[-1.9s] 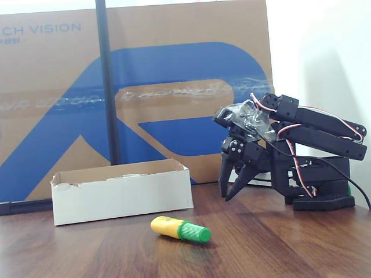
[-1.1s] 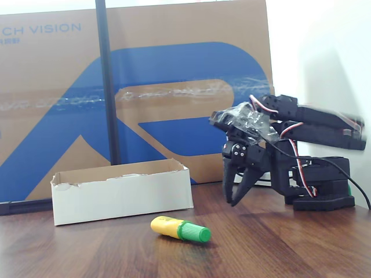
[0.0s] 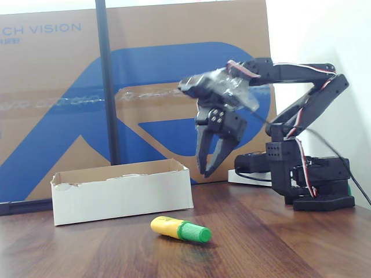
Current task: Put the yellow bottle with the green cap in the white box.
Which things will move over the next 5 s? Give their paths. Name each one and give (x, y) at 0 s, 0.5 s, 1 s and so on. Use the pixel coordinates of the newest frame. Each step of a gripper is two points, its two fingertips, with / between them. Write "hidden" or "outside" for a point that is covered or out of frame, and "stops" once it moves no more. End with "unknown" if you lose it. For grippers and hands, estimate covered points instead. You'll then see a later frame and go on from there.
yellow bottle with green cap: (180, 229) (180, 229) (180, 229) (180, 229) (180, 229) (180, 229) (180, 229) (180, 229) (181, 229) (184, 228) (186, 224)
black robot gripper: (202, 173)/(206, 177) (198, 175)/(209, 180) (193, 176)/(212, 183) (191, 180)/(214, 186) (190, 188)/(215, 189) (190, 195)/(215, 192) (188, 208)/(213, 203) (187, 222)/(211, 215) (188, 229)/(212, 221) (193, 232)/(216, 223) (201, 233)/(219, 226)

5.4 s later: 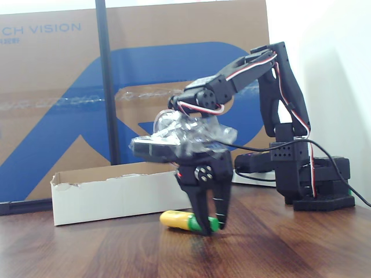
yellow bottle with green cap: (188, 221) (178, 182) (168, 143) (166, 114) (156, 128) (147, 143) hidden hidden hidden hidden hidden
black robot gripper: (207, 235)/(221, 229) (192, 187)/(207, 186) (178, 140)/(193, 144) (162, 106)/(176, 114) (147, 123)/(159, 130) (131, 140)/(142, 146) (130, 147)/(139, 152) (138, 147)/(144, 151) (146, 147)/(149, 149) (156, 153)/(161, 159) (171, 161)/(177, 171)

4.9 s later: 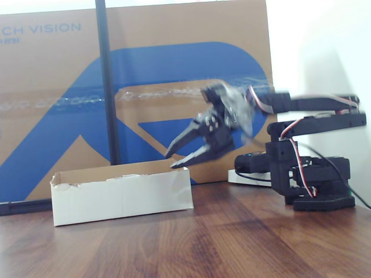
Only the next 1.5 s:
black robot gripper: (165, 157)/(171, 167) (197, 179)/(201, 186) (228, 200)/(231, 204) (228, 199)/(231, 202)

